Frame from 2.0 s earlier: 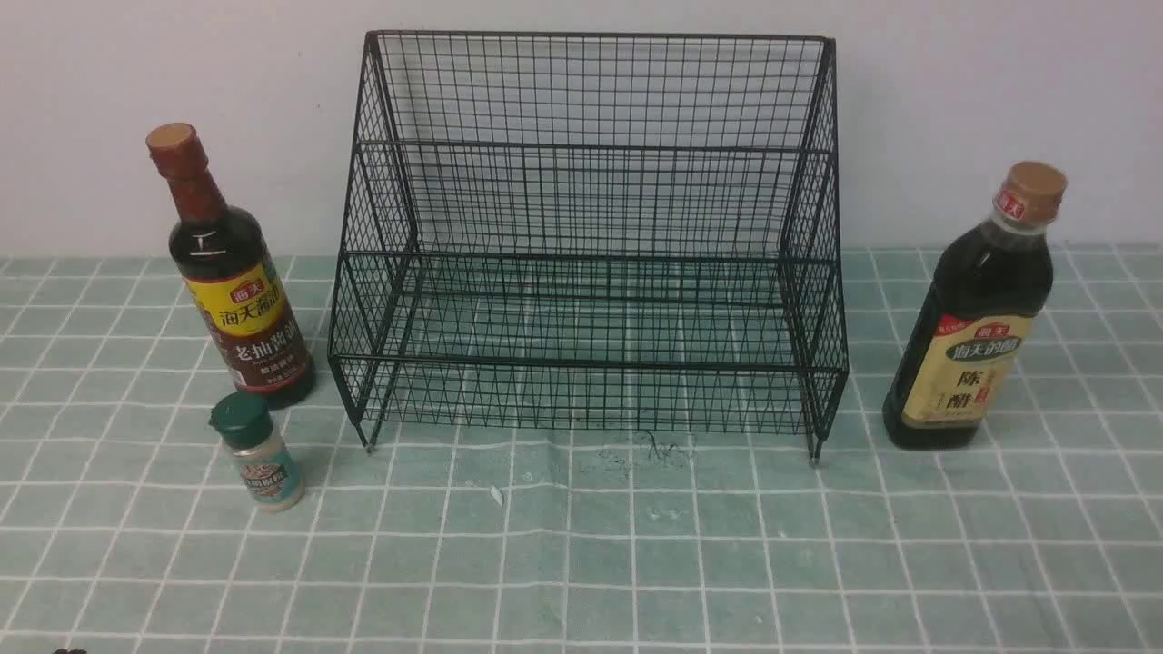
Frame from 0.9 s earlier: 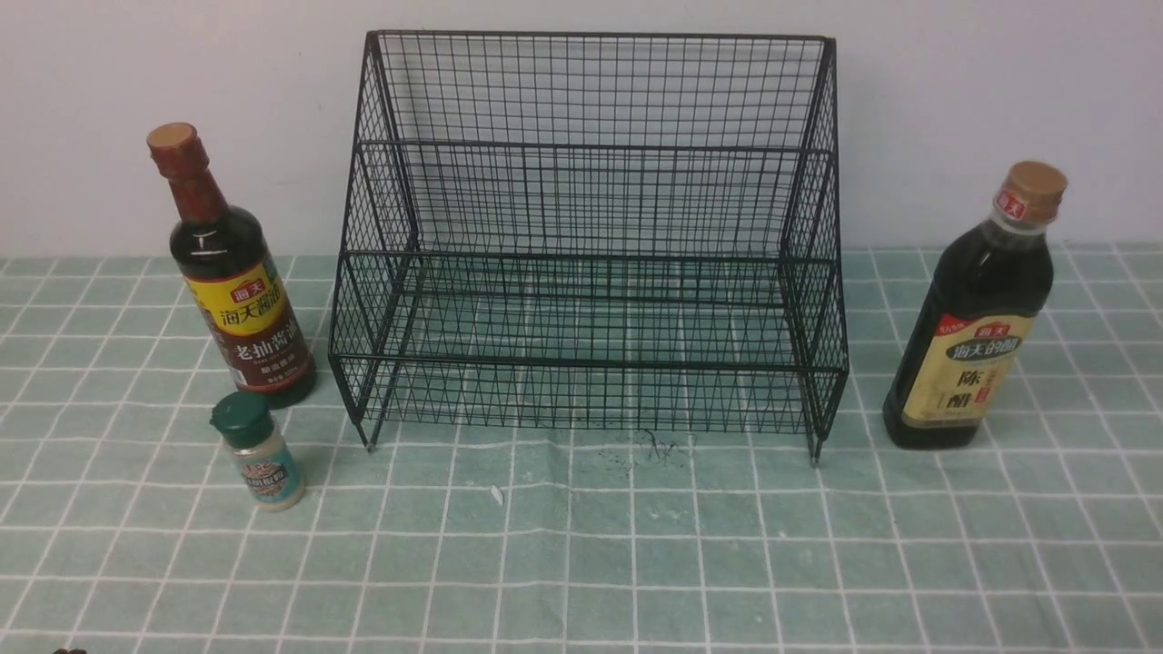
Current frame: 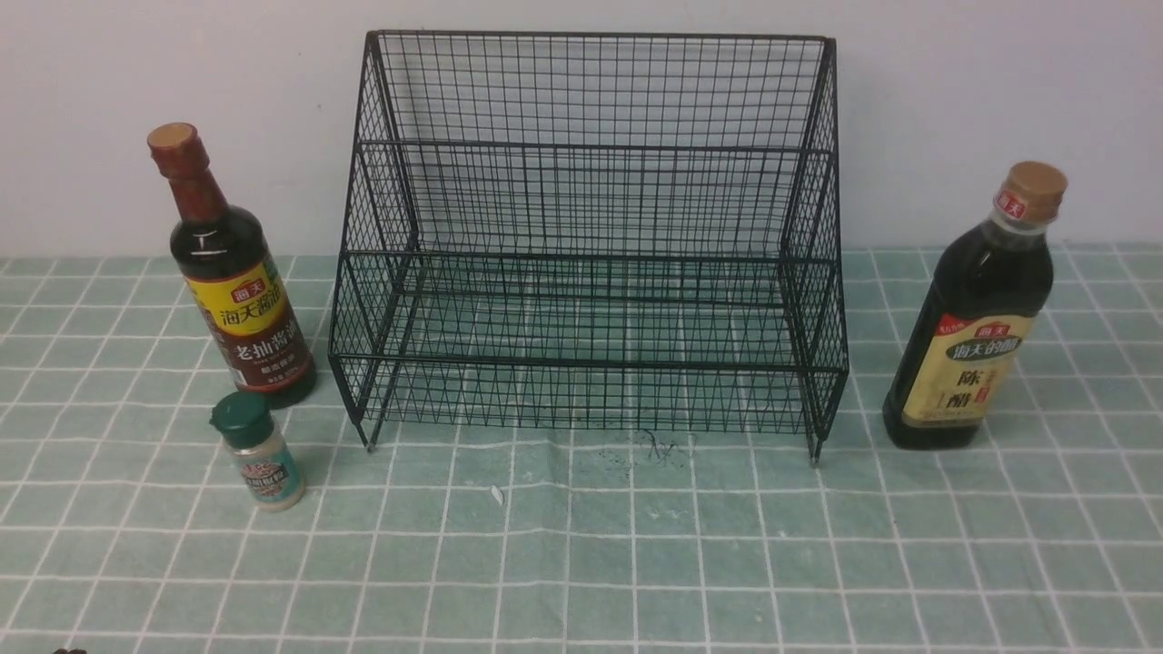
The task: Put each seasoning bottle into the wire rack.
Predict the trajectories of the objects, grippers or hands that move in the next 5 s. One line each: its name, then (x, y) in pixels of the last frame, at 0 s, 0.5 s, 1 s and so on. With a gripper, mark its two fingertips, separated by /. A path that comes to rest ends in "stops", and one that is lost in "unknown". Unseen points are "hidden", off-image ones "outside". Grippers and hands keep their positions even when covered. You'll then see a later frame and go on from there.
vinegar bottle with gold cap and beige label: (976, 316) (976, 316) (976, 316) (989, 321) (915, 259) (835, 192) (766, 205) (752, 217) stops
right gripper: outside outside (990, 205)/(1072, 194) (1011, 224)/(1069, 223) (924, 151)/(982, 151) (830, 71)/(889, 71) (753, 91)/(809, 89) (740, 107)/(798, 105) outside outside outside

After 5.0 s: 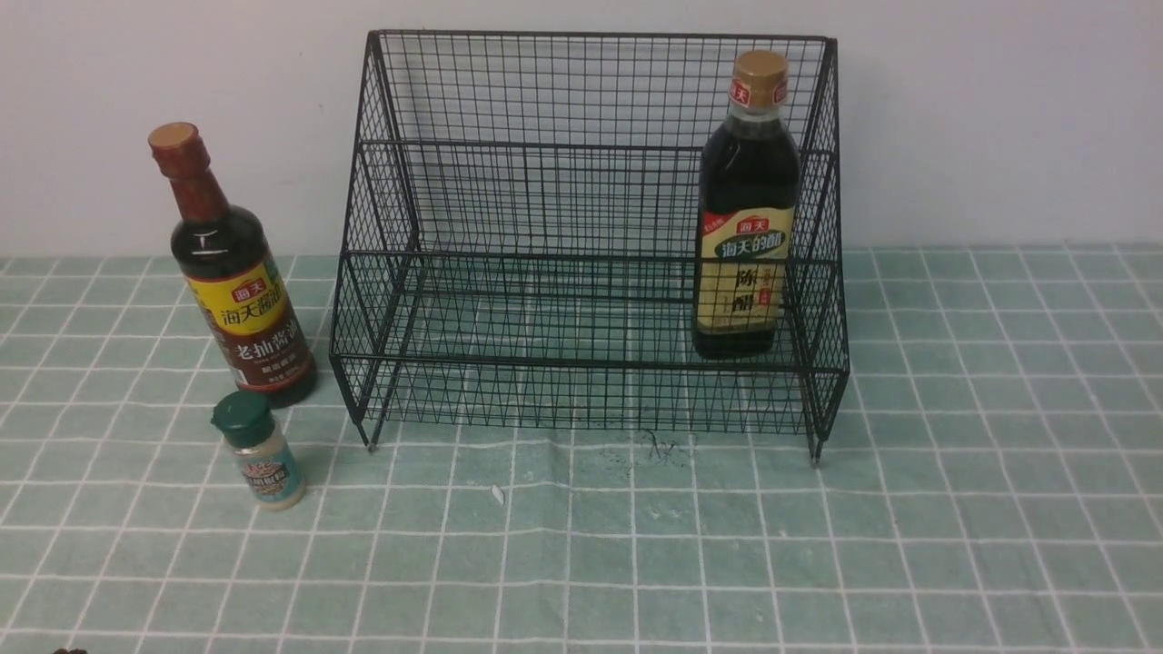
left gripper: outside outside outside outside outside outside outside (44, 407)/(51, 451) (155, 384)/(172, 414) (232, 368)/(268, 384) (230, 420)/(281, 424)

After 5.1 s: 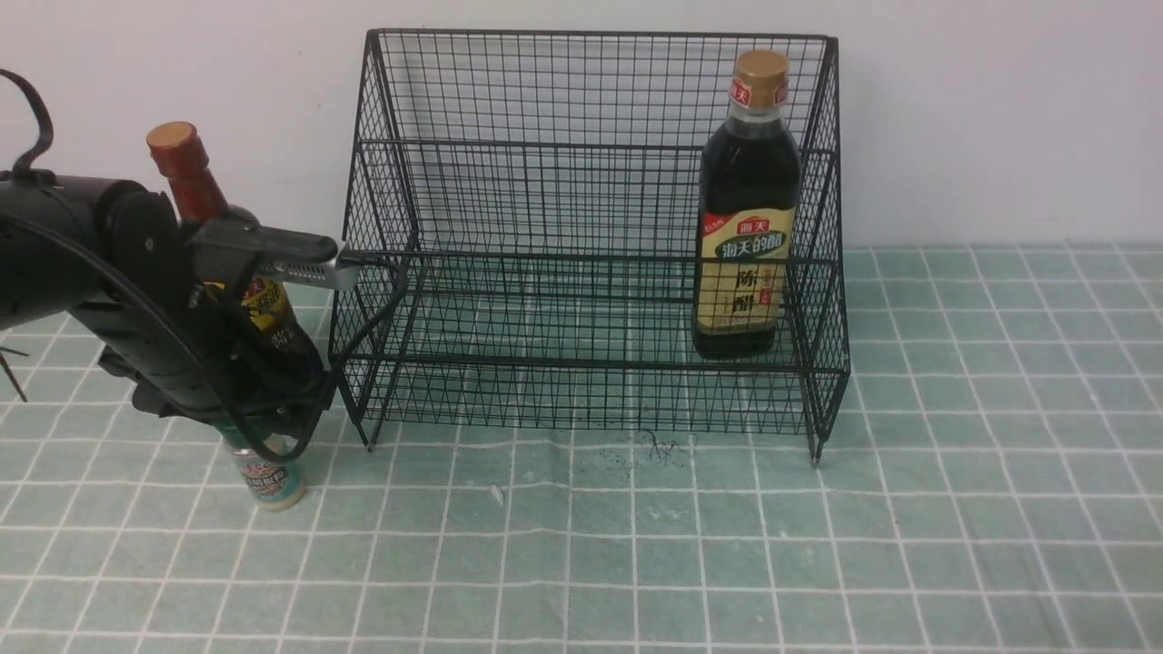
small spice shaker with green cap: (262, 452) (242, 469) (306, 321) (415, 274) (426, 311) (424, 329) (425, 340) (439, 355) stops
left gripper: (229, 431)/(283, 432) (205, 441)/(267, 451) (269, 291)/(333, 292) (382, 251)/(443, 252) (398, 296)/(456, 298) (394, 315)/(454, 321) (394, 318)/(454, 325) (382, 275)/(458, 286) (222, 138)/(293, 153) (129, 89)/(192, 104) (146, 128)/(206, 138)

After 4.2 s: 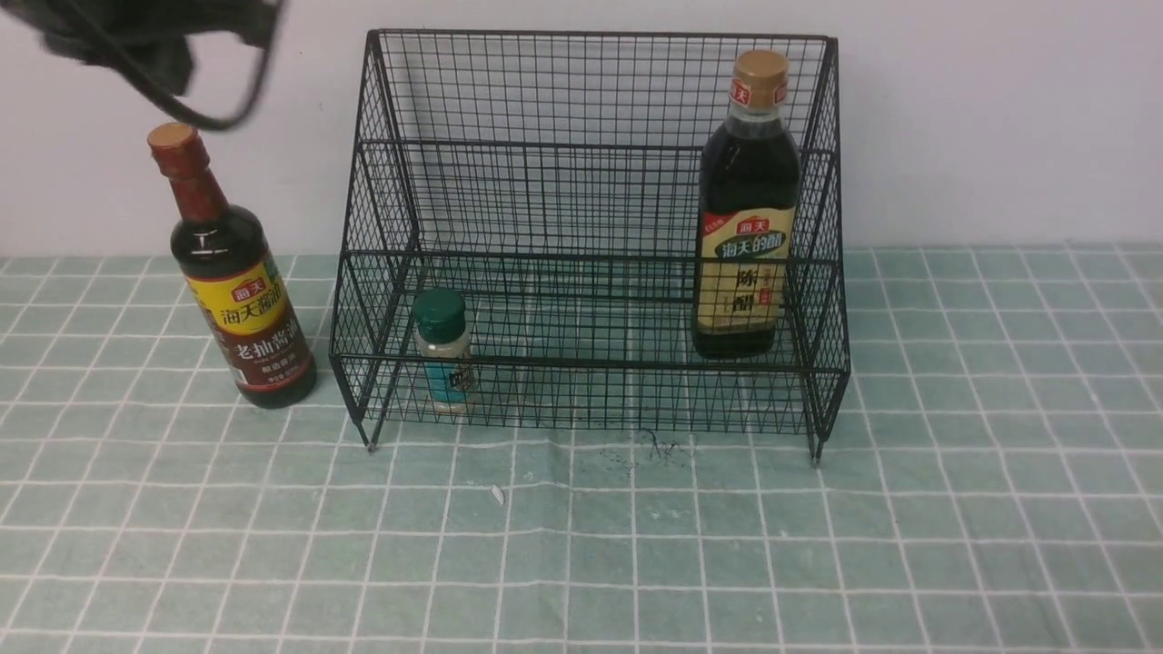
soy sauce bottle with red neck and yellow label: (234, 280) (235, 280) (236, 280) (236, 280) (164, 134) (303, 60) (368, 86) (424, 145) (446, 199) (451, 213) (456, 213)
left gripper: (118, 65)/(184, 84) (136, 105)/(197, 117) (153, 144)/(211, 151) (171, 184)/(225, 185) (91, 27)/(147, 27) outside outside (400, 36)/(456, 38) (398, 60)/(456, 62) outside outside

